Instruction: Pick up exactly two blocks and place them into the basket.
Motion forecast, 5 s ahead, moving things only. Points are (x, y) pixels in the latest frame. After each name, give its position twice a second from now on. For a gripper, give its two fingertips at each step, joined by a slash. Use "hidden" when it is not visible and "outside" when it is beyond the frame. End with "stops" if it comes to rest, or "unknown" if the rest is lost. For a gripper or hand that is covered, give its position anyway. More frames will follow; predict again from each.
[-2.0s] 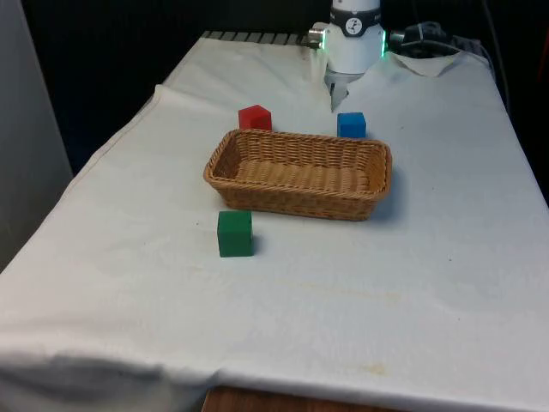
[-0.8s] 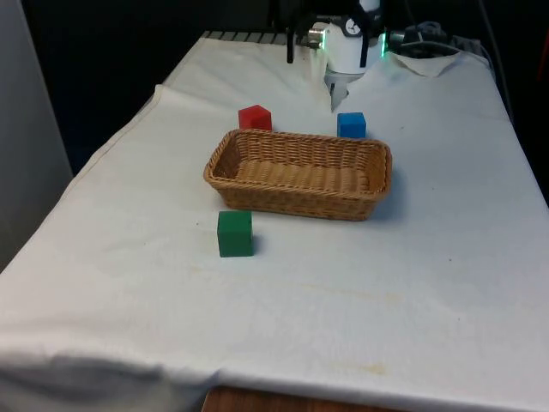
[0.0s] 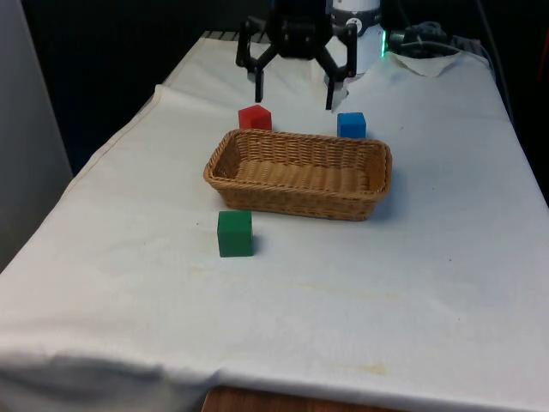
green block: (235, 233) (235, 233) (235, 233) (235, 233) (235, 233) (235, 231) (236, 224) (233, 211) (229, 185) (238, 154) (257, 133)
black gripper: (258, 101)/(329, 109) (243, 143)/(312, 150) (225, 180)/(293, 186) (212, 207)/(279, 210) (209, 228)/(274, 228) (210, 236)/(268, 235) (215, 232)/(260, 231) (213, 218)/(254, 220) (208, 192)/(250, 194) (216, 160)/(259, 162) (234, 139)/(278, 142)

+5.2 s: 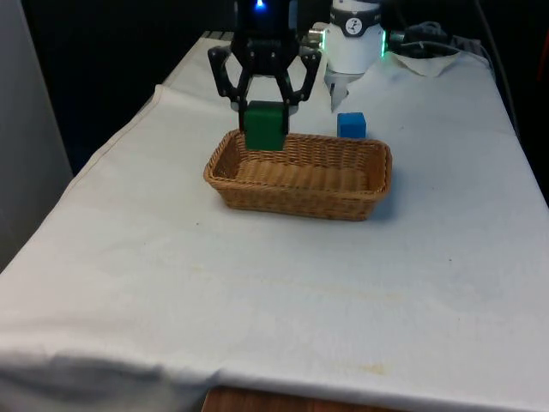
green block: (265, 125) (283, 128) (299, 132) (312, 139) (319, 161) (321, 168) stops
black gripper: (242, 130)/(286, 134) (262, 134)/(304, 136) (279, 136)/(318, 140) (293, 143)/(330, 147) (301, 162)/(336, 167) (301, 167)/(340, 174) (296, 165)/(346, 173) (296, 147)/(352, 154) (300, 116)/(356, 119) (310, 94)/(367, 94) (325, 87)/(382, 84)

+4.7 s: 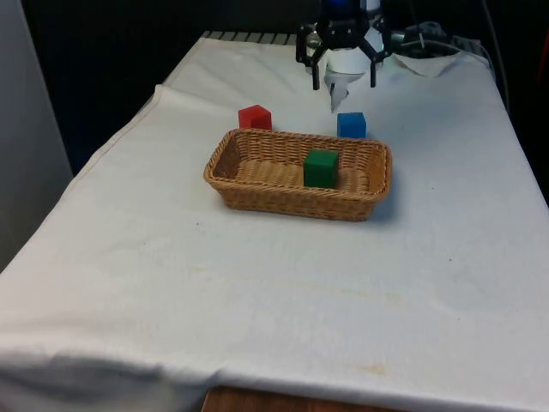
black gripper: (316, 89)/(373, 87) (332, 86)/(388, 82) (340, 83)/(395, 78) (346, 82)/(399, 77) (348, 87)/(399, 83) (346, 97)/(396, 94) (344, 106)/(393, 104) (334, 111)/(382, 111) (330, 125)/(376, 127) (334, 136)/(367, 137) (335, 135)/(365, 138)

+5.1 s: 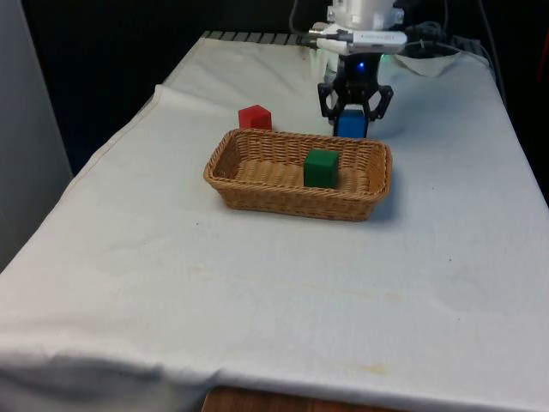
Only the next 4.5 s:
blue block: (352, 125) (352, 103) (338, 84) (314, 81) (290, 110) (266, 140) (263, 150) (260, 160) stops
black gripper: (335, 135)/(365, 137) (335, 115)/(367, 116) (321, 96)/(353, 97) (296, 94)/(330, 95) (272, 122)/(306, 125) (248, 150)/(282, 155) (243, 153)/(287, 160) (238, 156)/(292, 165) (244, 140)/(301, 148) (264, 119)/(324, 124)

